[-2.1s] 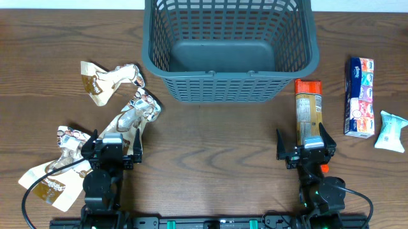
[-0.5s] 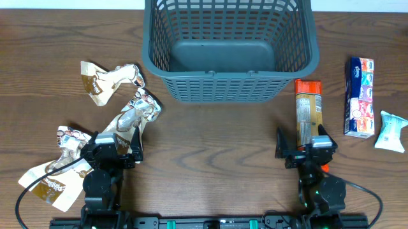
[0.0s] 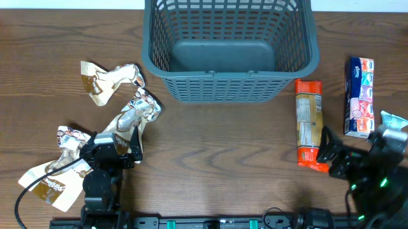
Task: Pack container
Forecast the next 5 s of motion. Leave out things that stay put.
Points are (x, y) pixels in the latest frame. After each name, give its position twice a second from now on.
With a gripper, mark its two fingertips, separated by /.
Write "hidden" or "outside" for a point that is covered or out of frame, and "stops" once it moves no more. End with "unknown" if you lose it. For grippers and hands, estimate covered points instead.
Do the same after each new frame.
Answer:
orange-ended spaghetti packet: (310, 125) (310, 125) (310, 125) (310, 125) (312, 125) (327, 95) (348, 49) (311, 23) (248, 32) (229, 60) (228, 73)
right gripper: (326, 127)/(376, 130) (335, 97)/(343, 120) (323, 89)/(318, 116) (301, 95)/(304, 113) (300, 110)/(321, 111) (321, 82)/(336, 85) (348, 39)/(360, 45) (313, 23)/(324, 24) (249, 40)/(257, 30) (231, 63)/(236, 51) (294, 49)/(297, 52)

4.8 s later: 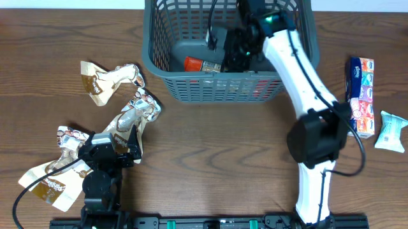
multicolour tissue multipack: (360, 97) (360, 97) (359, 97) (358, 97) (358, 97) (352, 92) (356, 44) (291, 22) (226, 45) (222, 67) (221, 72)
right gripper: (231, 72)/(235, 62) (367, 23)/(368, 40) (381, 33)/(388, 50) (365, 59)/(379, 68) (349, 84)/(370, 87) (343, 85)/(364, 88) (349, 40)/(368, 41) (292, 29)/(303, 19) (234, 55)/(238, 39) (235, 66)/(238, 52) (259, 64)/(266, 50)

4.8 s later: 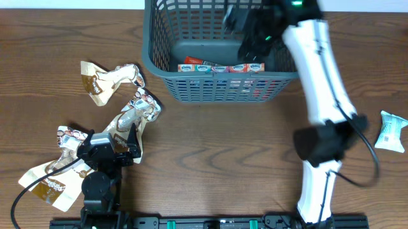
multicolour tissue multipack: (221, 72) (221, 72) (221, 72) (221, 72) (221, 72) (221, 72) (221, 72) (221, 75) (221, 81) (221, 86) (221, 86)
small light teal packet: (391, 131) (391, 131) (391, 131) (391, 131) (388, 131) (377, 121) (352, 45) (311, 22) (265, 42) (223, 60) (225, 54)
left gripper: (92, 130)/(134, 123) (92, 130)/(134, 123) (92, 130)/(134, 123) (92, 130)/(134, 123) (92, 130)/(135, 123) (92, 130)/(135, 123) (93, 130)/(135, 123) (94, 130)/(135, 123) (94, 130)/(135, 123) (94, 128)/(134, 123) (97, 107)/(118, 122)
right gripper: (242, 57)/(247, 39) (294, 78)/(305, 70) (345, 99)/(362, 100) (380, 117)/(403, 125) (373, 124)/(397, 133) (369, 120)/(383, 127) (348, 48)/(357, 58) (311, 28)/(317, 33) (270, 48)/(274, 44) (236, 66)/(240, 55) (323, 42)/(321, 53)

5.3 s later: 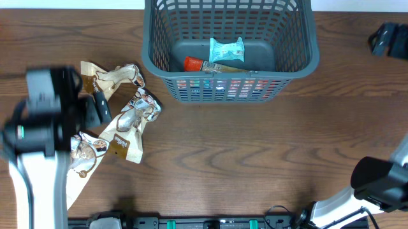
beige and brown snack pouch: (130, 125) (130, 125) (131, 128) (132, 130) (131, 131) (125, 106) (117, 72) hidden hidden (217, 60) (213, 61)
left gripper: (99, 92)/(107, 121) (118, 81)/(121, 104) (140, 93)/(141, 117) (151, 101)/(153, 127) (148, 113)/(150, 130) (137, 96)/(138, 111) (125, 68)/(125, 84) (149, 49)/(148, 65) (205, 41)/(203, 54) (225, 49)/(222, 60) (187, 45)/(183, 61)
right gripper: (381, 27)/(375, 52) (344, 64)/(337, 84) (333, 76)/(326, 94) stops

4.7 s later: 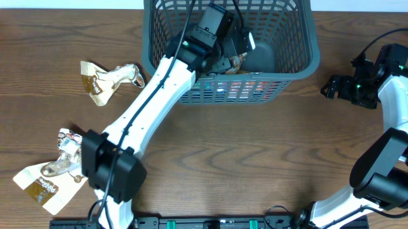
beige and brown snack pouch: (217, 60) (209, 61) stops
crumpled beige and brown snack pouch: (110, 81) (110, 81) (110, 81) (110, 81) (110, 80) (110, 78) (110, 76) (142, 61) (183, 43) (208, 43) (209, 44)
left gripper: (228, 56)/(224, 66) (151, 35)/(146, 56) (117, 36)/(112, 59) (110, 51)/(104, 71) (119, 67)/(113, 82) (118, 68)/(113, 80) (117, 69)/(113, 77) (148, 55)/(144, 64) (187, 37)/(182, 47) (210, 40)/(205, 50) (211, 43)/(197, 60)

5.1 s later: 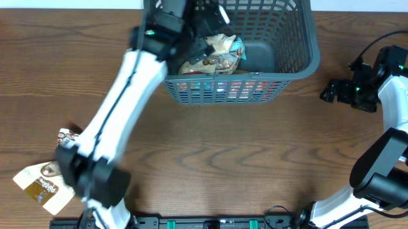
beige and brown snack pouch: (61, 170) (61, 170) (61, 170) (61, 170) (61, 170) (61, 170) (66, 163) (76, 135) (86, 78) (125, 30) (166, 39)
left gripper: (210, 43)/(194, 62) (117, 71)/(101, 99) (57, 89)/(56, 120) (74, 119)/(69, 144) (83, 140)/(75, 162) (88, 150)/(80, 170) (88, 152)/(82, 169) (85, 128)/(81, 143) (83, 77)/(82, 93) (116, 32)/(114, 48) (158, 39)/(155, 53)

